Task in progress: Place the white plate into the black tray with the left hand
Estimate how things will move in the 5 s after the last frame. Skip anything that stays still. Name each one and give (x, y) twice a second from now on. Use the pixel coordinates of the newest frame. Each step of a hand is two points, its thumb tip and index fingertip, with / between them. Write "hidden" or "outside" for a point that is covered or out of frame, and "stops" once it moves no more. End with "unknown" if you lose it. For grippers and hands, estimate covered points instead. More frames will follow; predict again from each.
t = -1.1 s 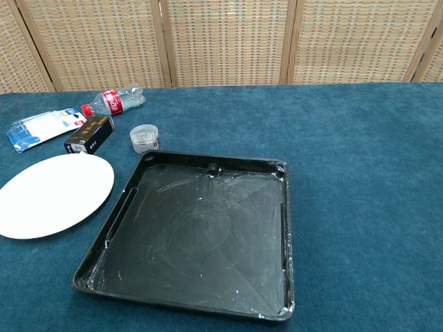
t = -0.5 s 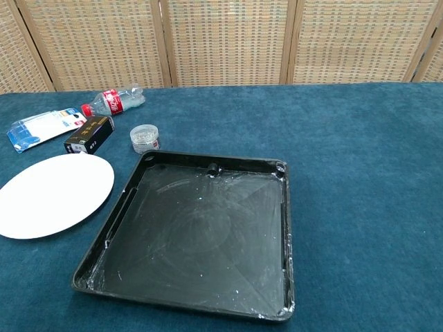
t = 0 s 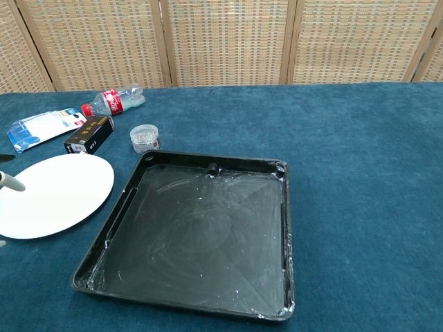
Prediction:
white plate: (50, 196) (50, 196) (52, 187) (51, 174) (57, 125) (115, 116) (173, 158) (184, 188) (173, 208) (168, 230) (176, 243)
robot hand: (5, 243)/(24, 188) (19, 241)/(35, 195) (22, 224)/(32, 208) (19, 193)/(23, 185) (13, 121)/(13, 113) (66, 104)/(68, 94) (130, 147)/(135, 139) (143, 188)/(153, 131) (125, 222)/(154, 116) (106, 253)/(160, 154) (103, 273)/(170, 178)

